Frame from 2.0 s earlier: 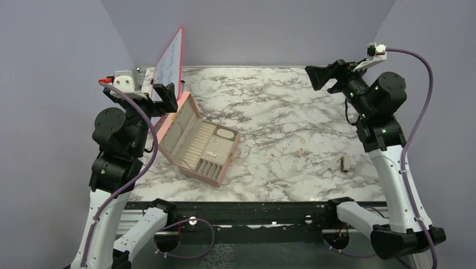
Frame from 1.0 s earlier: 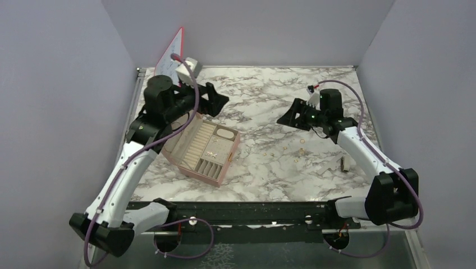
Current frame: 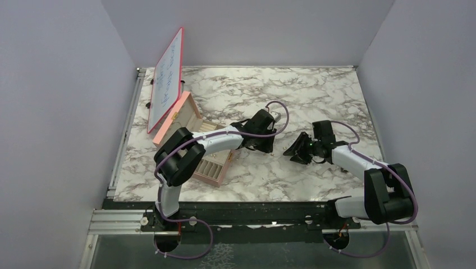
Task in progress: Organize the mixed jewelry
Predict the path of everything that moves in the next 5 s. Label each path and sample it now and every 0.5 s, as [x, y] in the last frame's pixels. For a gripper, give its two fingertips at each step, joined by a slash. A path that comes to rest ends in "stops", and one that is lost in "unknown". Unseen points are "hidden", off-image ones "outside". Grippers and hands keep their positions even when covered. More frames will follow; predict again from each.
robot's left gripper: [269, 149]/[272, 150] [266, 149]/[270, 150] [267, 152]/[268, 152] [268, 151]/[268, 151] [262, 153]/[266, 154] [263, 151]/[265, 152] [263, 151]/[265, 152] [263, 152]/[265, 153] [263, 153]/[264, 154] [263, 155]/[263, 155] [267, 146]/[267, 146]
robot's right gripper: [285, 153]/[290, 158] [285, 153]/[290, 158] [285, 153]/[291, 158] [285, 153]/[291, 158] [285, 153]/[291, 158] [285, 154]/[291, 158] [285, 154]/[291, 159] [285, 154]/[291, 159] [285, 154]/[291, 159] [285, 154]/[291, 159] [278, 140]/[287, 148]

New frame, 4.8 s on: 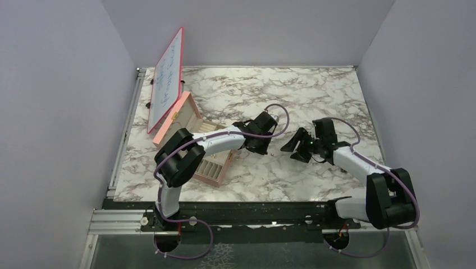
robot's left gripper: [265, 153]/[265, 153] [266, 137]/[266, 137] [267, 117]/[267, 117] [268, 119]/[268, 119] stops
robot's right gripper: [282, 148]/[290, 156] [276, 121]/[281, 131] [273, 118]/[274, 128] [273, 116]/[273, 127] [271, 112]/[271, 121] [270, 116]/[270, 121] [270, 117]/[270, 126] [270, 112]/[270, 123] [270, 116]/[270, 120] stops

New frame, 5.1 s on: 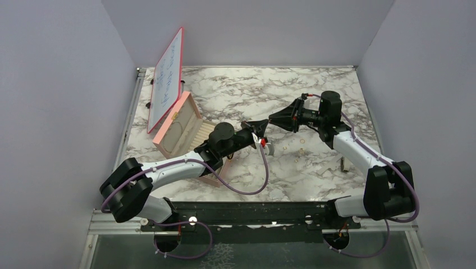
tiny stud earring: [269, 120] [269, 120] [269, 120] [270, 119] [270, 120] [269, 121] [250, 128] [231, 135] [212, 142] [208, 144] [209, 146]
robot's left gripper: [269, 121]/[269, 121] [269, 121]/[269, 121] [269, 121]/[269, 121] [269, 120]/[269, 120] [270, 120]/[270, 120] [264, 113]/[269, 127] [240, 108]/[254, 122] [213, 102]/[237, 112] [180, 106]/[207, 110] [169, 108]/[197, 110] [164, 110]/[192, 110]
robot's right gripper: [270, 117]/[270, 121] [270, 116]/[270, 121] [270, 117]/[270, 121] [270, 117]/[270, 121] [270, 119]/[270, 120] [270, 121]/[270, 121] [268, 119]/[268, 120] [238, 134]/[238, 134] [214, 140]/[214, 140] [209, 143]/[209, 143] [210, 145]/[210, 144]

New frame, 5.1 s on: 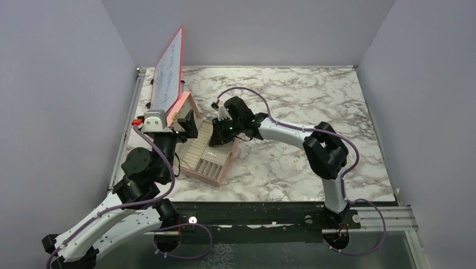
robot's left gripper: [164, 110]/[192, 110] [164, 110]/[193, 110] [166, 110]/[194, 110] [166, 110]/[194, 110] [167, 110]/[195, 111] [167, 110]/[196, 111] [166, 110]/[194, 111] [166, 110]/[194, 111] [166, 110]/[195, 111] [166, 110]/[194, 111] [179, 107]/[206, 110]
robot's right gripper: [210, 145]/[211, 145] [209, 147]/[209, 146] [210, 148]/[211, 147] [210, 148]/[211, 148] [209, 148]/[210, 147] [209, 147]/[210, 147] [209, 149]/[210, 147] [207, 150]/[210, 147] [206, 151]/[210, 148] [207, 149]/[210, 147] [236, 126]/[241, 126]

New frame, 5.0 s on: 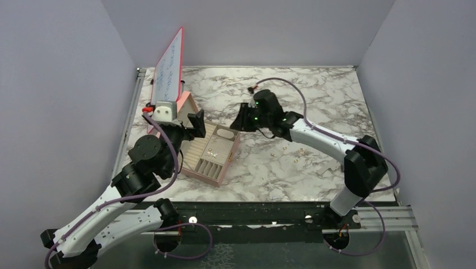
tiny stud earring: [272, 155] hidden hidden hidden hidden [262, 152] [249, 146] [245, 144] [244, 142] stops
robot's left gripper: [176, 108]/[203, 110] [219, 116]/[241, 127] [236, 128]/[255, 135] [244, 131]/[260, 136] [243, 133]/[258, 137] [237, 139]/[250, 138] [242, 142]/[248, 138] [242, 140]/[244, 138] [243, 139]/[245, 137] stops
robot's right gripper: [231, 127]/[235, 127] [271, 140]/[277, 141] [272, 151]/[277, 151] [270, 154]/[275, 153] [273, 154]/[274, 153] [259, 150]/[260, 149] [247, 145]/[247, 145] [246, 143]/[246, 142] stops

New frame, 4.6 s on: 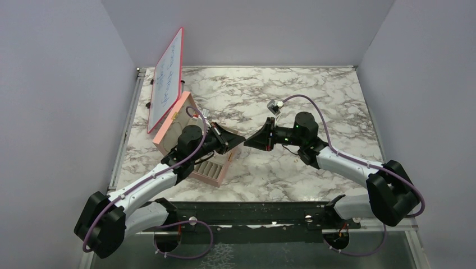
robot's left gripper: [245, 138]/[245, 138] [245, 137]/[245, 137] [245, 135]/[245, 135] [242, 137]/[249, 134] [253, 138]/[267, 139] [272, 139]/[282, 140] [272, 140]/[282, 141] [272, 142]/[281, 143] stops
robot's right gripper: [244, 142]/[244, 142] [243, 142]/[245, 140] [245, 141]/[249, 138] [268, 136]/[277, 138] [296, 135]/[303, 139] [297, 141]/[301, 143] [295, 141]/[297, 143] stops

